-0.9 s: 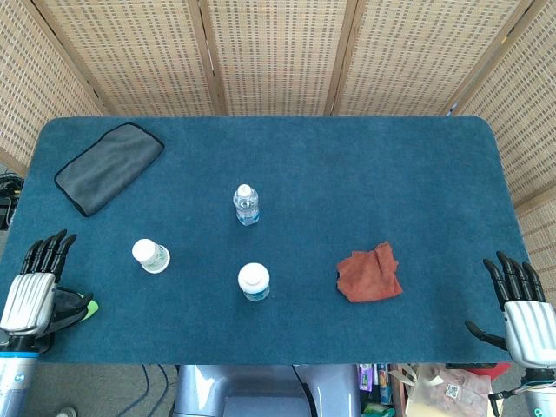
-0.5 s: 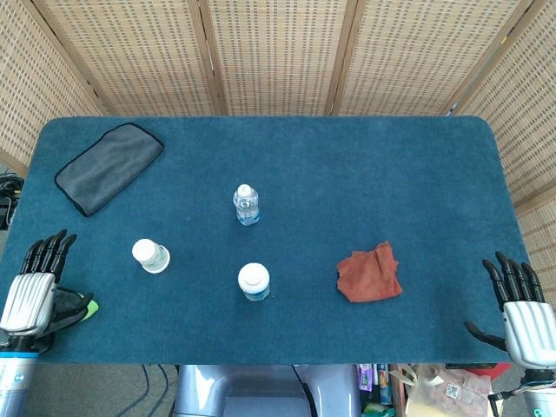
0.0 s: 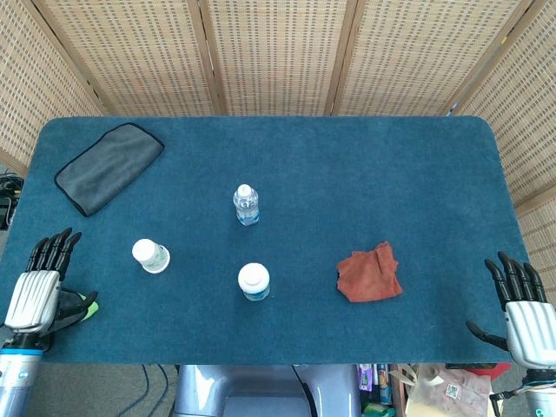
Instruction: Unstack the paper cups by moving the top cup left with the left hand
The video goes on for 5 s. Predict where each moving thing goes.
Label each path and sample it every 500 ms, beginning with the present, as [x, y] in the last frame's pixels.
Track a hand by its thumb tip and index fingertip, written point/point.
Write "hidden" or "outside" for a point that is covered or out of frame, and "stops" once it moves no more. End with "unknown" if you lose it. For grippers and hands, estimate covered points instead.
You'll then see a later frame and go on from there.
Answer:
white paper cup with green print: [151, 256] [151, 256] [151, 256] [151, 256] [151, 256] [151, 256] [151, 256] [151, 257] [151, 255] [148, 245] [130, 230]
left robot hand: [96, 293]/[81, 233] [101, 267]/[99, 223] [120, 262]/[123, 220] [130, 264]/[134, 226] [137, 265]/[140, 230] [140, 265]/[143, 232] [142, 264]/[145, 235] [143, 264]/[145, 237] [144, 263]/[144, 237] [140, 255]/[140, 228] [120, 242]/[119, 213]

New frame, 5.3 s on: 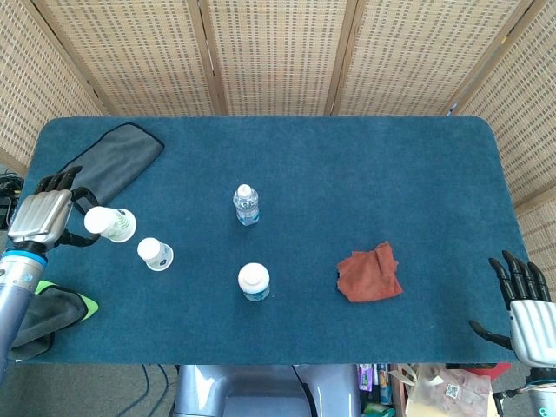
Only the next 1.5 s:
white paper cup with green print: [110, 223] [99, 244] [116, 255] [123, 258]
left robot hand: [99, 235]/[97, 206] [89, 253]/[88, 226] [100, 263]/[102, 231] [109, 262]/[105, 213]

